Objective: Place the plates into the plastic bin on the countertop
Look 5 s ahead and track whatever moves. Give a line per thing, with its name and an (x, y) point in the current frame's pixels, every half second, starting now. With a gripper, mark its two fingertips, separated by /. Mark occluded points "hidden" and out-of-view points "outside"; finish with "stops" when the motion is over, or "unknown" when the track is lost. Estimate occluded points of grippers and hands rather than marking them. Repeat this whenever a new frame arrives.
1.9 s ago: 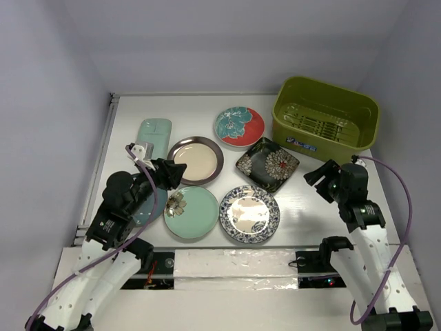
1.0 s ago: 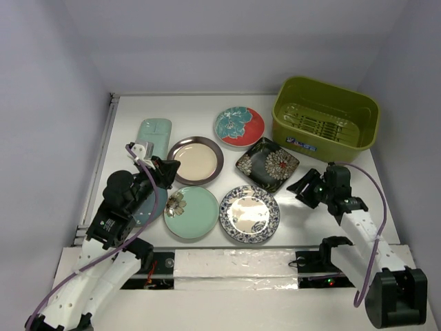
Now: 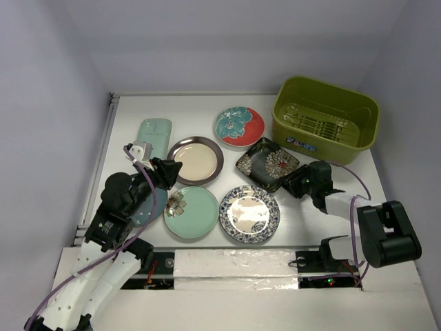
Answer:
black square floral plate: (267, 165) (267, 165) (273, 166) (269, 135) (278, 99) (316, 93) (320, 113) (318, 122) stops
robot's right gripper: (280, 178)/(284, 185) (279, 177)/(281, 180) (284, 180)/(284, 180) (282, 176)/(282, 176) (299, 104)/(299, 104) (340, 107)/(340, 107) (335, 120)/(335, 120) (333, 128)/(337, 132) (348, 106)/(356, 114) (279, 178)/(280, 178) (269, 204)/(280, 210)

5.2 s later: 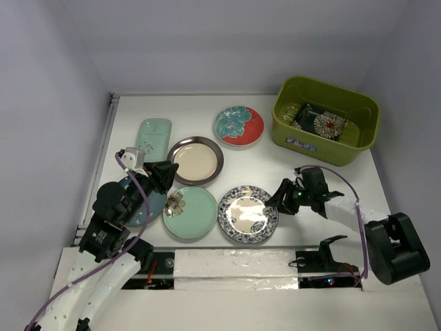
blue and white floral plate: (248, 214) (247, 196) (271, 149) (309, 91) (318, 109) (317, 122) (316, 128) stops
mint green round flower plate: (190, 212) (188, 212) (188, 212) (188, 212) (188, 212) (188, 212) (188, 212) (188, 212) (189, 213) (226, 170) (287, 107)
robot's right gripper: (266, 204)/(272, 209) (276, 203)/(276, 203) (288, 149)/(288, 149) (338, 103)/(338, 103) (338, 125)/(338, 125) (334, 131)/(340, 141) (327, 118)/(327, 118) (226, 195)/(237, 194) (206, 205)/(209, 206) (230, 204)/(230, 204) (320, 108)/(320, 108)

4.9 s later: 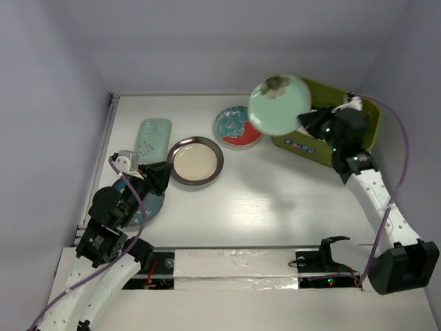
mint green round flower plate: (280, 105) (324, 120) (319, 126) (315, 124) (315, 124) (315, 124) (315, 124) (315, 124) (315, 124) (315, 124) hidden
cream plate with metallic rim: (195, 161) (195, 161) (195, 161) (195, 161) (195, 161) (195, 160) (238, 146) (315, 105) (322, 124) (321, 125) (318, 123)
robot's right gripper: (299, 116)/(299, 116) (339, 133)/(339, 133) (338, 127)/(345, 137) (306, 118)/(306, 118) (224, 167)/(232, 172) (216, 163)/(216, 163) (255, 144)/(255, 145) (340, 115)/(340, 115) (340, 131)/(340, 132) (347, 122)/(358, 137) (283, 133)/(283, 133)

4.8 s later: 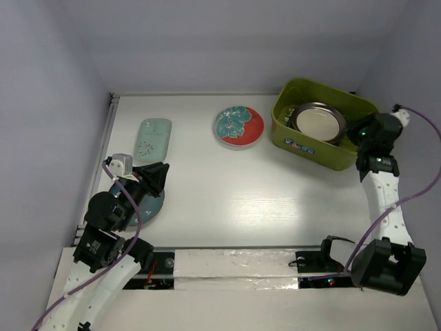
dark teal round plate: (136, 200) (136, 200) (136, 200) (156, 202) (254, 141) (318, 111) (324, 121) (320, 122) stops
robot's left gripper: (163, 162)/(168, 163) (162, 161)/(164, 162) (161, 161)/(164, 162) (160, 161)/(163, 162) (159, 161)/(162, 162) (159, 161)/(162, 161) (159, 161)/(162, 162) (159, 161)/(162, 161) (154, 160)/(156, 160) (151, 159)/(153, 159) (153, 153)/(158, 150)
robot's right gripper: (347, 122)/(348, 123) (203, 171)/(205, 171) (155, 198)/(163, 198) (174, 202)/(175, 202) (281, 118)/(281, 119) (333, 130)/(333, 130) (334, 125)/(342, 139) (326, 116)/(326, 116) (199, 144)/(199, 144) (167, 142)/(178, 144) (184, 144)/(185, 144)

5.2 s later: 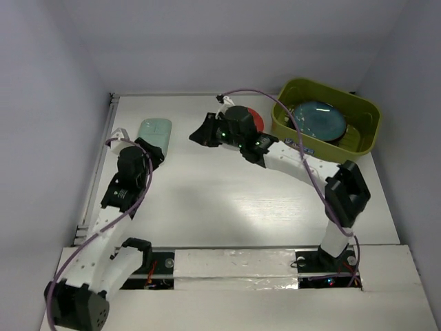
pale green rectangular plate: (152, 141) (152, 141) (153, 139) (156, 138) (162, 144) (171, 154) (192, 151) (225, 130) (320, 92) (327, 111) (325, 121)
robot's left gripper: (150, 154)/(158, 148) (147, 166)/(153, 152) (151, 164)/(153, 154) (151, 149)/(151, 147) (149, 161)/(149, 159) (156, 170)/(156, 169) (176, 177)/(176, 176) (187, 173)/(191, 169) (166, 169)/(178, 171) (162, 175)/(175, 177) (158, 174)/(172, 176)
robot's right gripper: (190, 137)/(192, 137) (205, 164)/(206, 164) (201, 166)/(203, 166) (201, 169)/(203, 169) (197, 168)/(208, 167) (185, 167)/(197, 172) (193, 162)/(194, 163) (218, 145)/(220, 145) (317, 103)/(318, 105) (325, 121)/(325, 123) (322, 131)/(323, 132)

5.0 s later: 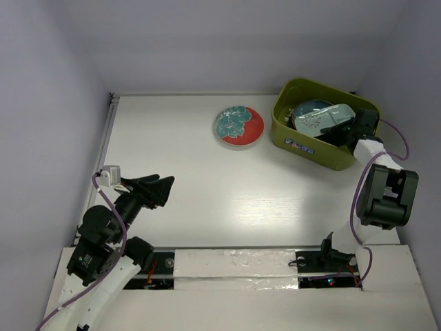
red and teal flower plate: (239, 126) (239, 126) (239, 126) (239, 126) (239, 126) (236, 130) (218, 151) (216, 161) (216, 162) (228, 153) (283, 106)
robot's left gripper: (158, 174)/(172, 176) (161, 173)/(175, 174) (188, 168)/(189, 168) (210, 150)/(223, 146) (216, 139)/(227, 133) (223, 134)/(224, 133) (200, 155)/(201, 154) (192, 166)/(193, 165) (193, 171)/(193, 171) (176, 163)/(186, 159) (155, 159)/(174, 158)
robot's right gripper: (322, 131)/(323, 132) (328, 121)/(335, 134) (333, 132)/(333, 132) (291, 156)/(293, 157) (287, 160)/(289, 160) (285, 159)/(287, 159) (259, 159)/(270, 160) (240, 155)/(256, 158) (237, 158)/(239, 158) (245, 145)/(245, 145) (323, 108)/(323, 108)

